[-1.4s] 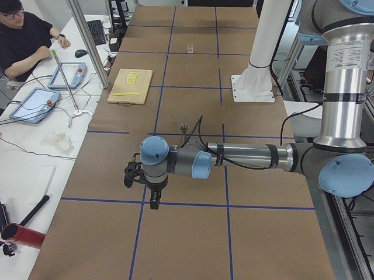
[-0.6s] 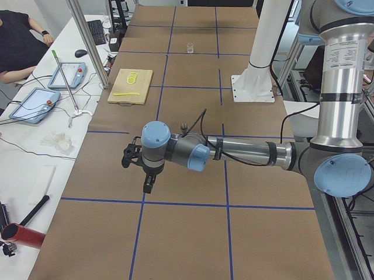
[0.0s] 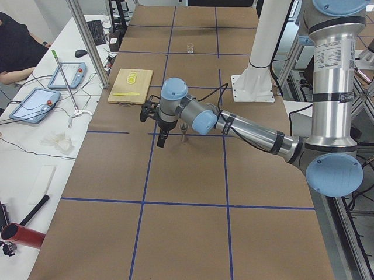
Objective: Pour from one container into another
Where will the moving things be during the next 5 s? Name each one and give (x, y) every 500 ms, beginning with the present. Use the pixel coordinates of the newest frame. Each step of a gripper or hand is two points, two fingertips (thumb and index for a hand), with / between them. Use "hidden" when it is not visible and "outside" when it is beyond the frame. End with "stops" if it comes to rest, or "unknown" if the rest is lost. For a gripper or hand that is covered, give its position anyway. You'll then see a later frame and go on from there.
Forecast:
robot's left gripper: (160, 147)/(166, 131) (181, 126)/(183, 111) (195, 124)/(194, 111) (198, 129)/(196, 117) (193, 135)/(190, 123) (188, 137)/(185, 126) (185, 138)/(182, 128) (183, 140)/(181, 131) (182, 140)/(180, 133) (182, 139)/(180, 135) (181, 136)/(180, 133)
robot's right gripper: (180, 3)/outside (180, 3)/outside (179, 7)/(180, 3) (184, 12)/(185, 8) (190, 14)/(191, 10) (194, 16)/(196, 12) (195, 18)/(197, 14) stops

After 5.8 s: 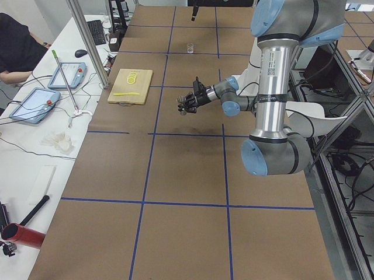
steel jigger: (181, 106) (179, 96) (177, 92) (176, 92) (176, 92) stops
robot's left gripper: (179, 110)/(178, 107) (175, 98)/(176, 95) (173, 96)/(174, 93) (173, 95)/(173, 92) (172, 95)/(173, 92) (171, 96)/(172, 93) stops
robot's right gripper: (192, 21)/(193, 16) (190, 26)/(190, 21) (193, 35)/(193, 30) (192, 40)/(192, 34) (192, 45)/(191, 38) (192, 47)/(192, 40) (192, 51)/(191, 44) (192, 51)/(191, 45) (190, 51)/(189, 45) stops

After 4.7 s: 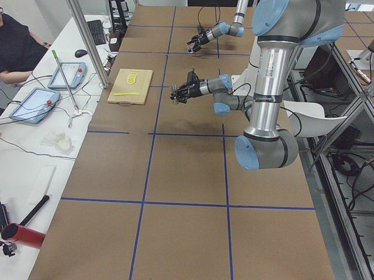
steel jigger: (175, 94) (175, 94) (175, 94) (174, 94) (174, 94) (174, 94) (175, 92) (177, 87) (179, 83) (183, 77) (185, 72)
small clear glass: (191, 48) (191, 48) (191, 48) (191, 48) (191, 48) (191, 48) (189, 48) (185, 47) (182, 45) (179, 47) (178, 47)
robot's left gripper: (171, 98)/(171, 96) (171, 98)/(171, 95) (171, 98)/(171, 95) (171, 98)/(171, 95) (170, 98)/(171, 96) (170, 98)/(171, 95) (170, 98)/(171, 95) (171, 95)/(172, 93) (174, 87)/(175, 84) (181, 81)/(182, 80) (181, 73)/(183, 72)
robot's right gripper: (188, 51)/(187, 45) (188, 52)/(187, 45) (188, 51)/(187, 45) (188, 52)/(187, 45) (189, 53)/(188, 46) (188, 52)/(187, 48) (188, 51)/(187, 47) (186, 48)/(184, 44) (180, 47)/(178, 42) (176, 52)/(173, 47) (175, 52)/(172, 47)

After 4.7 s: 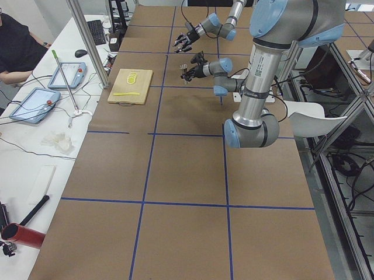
steel jigger: (185, 74) (185, 71) (185, 68) (185, 66) (185, 65) stops
small clear glass: (178, 48) (178, 46) (179, 45) (179, 43) (178, 42) (178, 40) (178, 40) stops
hand on the right: (46, 45)/(50, 47) (43, 48)/(48, 50) (41, 50)/(45, 53) (37, 54)/(42, 58) (32, 60)/(36, 64) (27, 66)/(30, 71) stops
robot's left gripper: (181, 77)/(183, 76) (181, 71)/(183, 70) (182, 70)/(184, 69) (181, 69)/(183, 67) (181, 67)/(183, 66) stops
robot's right gripper: (175, 52)/(172, 47) (176, 53)/(172, 48) (177, 50)/(174, 45) (177, 46)/(173, 40) (176, 45)/(172, 39) (175, 45)/(171, 38) (175, 45)/(171, 38) (176, 45)/(171, 39) stops

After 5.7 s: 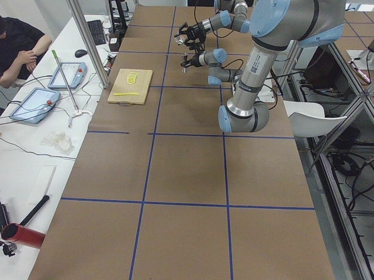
steel jigger: (185, 63) (185, 63) (185, 63) (185, 63) (185, 63) (185, 62) (184, 61) (184, 60) (181, 64) (178, 67) (173, 74)
small clear glass: (180, 40) (180, 40) (179, 40) (179, 40) (179, 38) (177, 37) (176, 35) (177, 33) (177, 32) stops
robot's left gripper: (181, 65)/(184, 64) (181, 65)/(184, 64) (182, 66)/(184, 65) (181, 66)/(184, 65) (181, 65)/(184, 64) (181, 65)/(184, 64) (182, 64)/(184, 63) (181, 62)/(183, 61) (180, 61)/(182, 60) (177, 64)/(179, 63) (170, 76)/(172, 75)
robot's right gripper: (177, 44)/(173, 37) (175, 44)/(172, 37) (175, 43)/(172, 36) (175, 42)/(172, 35) (175, 42)/(172, 35) (175, 41)/(172, 33) (173, 39)/(170, 31) (173, 37)/(171, 29) (171, 31)/(170, 25) (171, 28)/(171, 24) (174, 33)/(175, 29)

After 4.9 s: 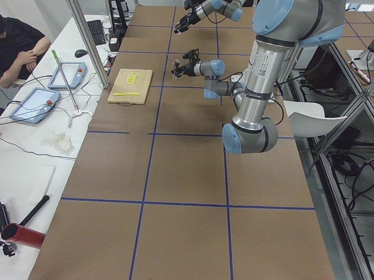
steel jigger: (176, 69) (167, 86) (164, 100) (163, 111) (163, 121) (168, 123) (173, 126) (177, 128) (177, 130) stops
small clear glass: (177, 29) (178, 30) (179, 31) (180, 32) (180, 33) (181, 34) (181, 36) (182, 37) stops
hand on the left: (32, 51)/(36, 55) (32, 51)/(36, 55) (32, 51)/(36, 55) (32, 51)/(36, 55) (32, 51)/(36, 55) (33, 54)/(37, 57) (34, 57)/(38, 59) stops
robot's left gripper: (172, 72)/(174, 71) (163, 90)/(165, 88) (159, 105)/(161, 103) (160, 119)/(160, 116) (160, 125)/(160, 122) (168, 128)/(169, 124) (172, 130)/(172, 127) (173, 132)/(173, 129) stops
robot's right gripper: (173, 32)/(174, 28) (174, 32)/(176, 29) (175, 32)/(177, 30) (176, 33)/(177, 30) (177, 34)/(177, 31) (177, 36)/(178, 33) (178, 38)/(179, 35) stops

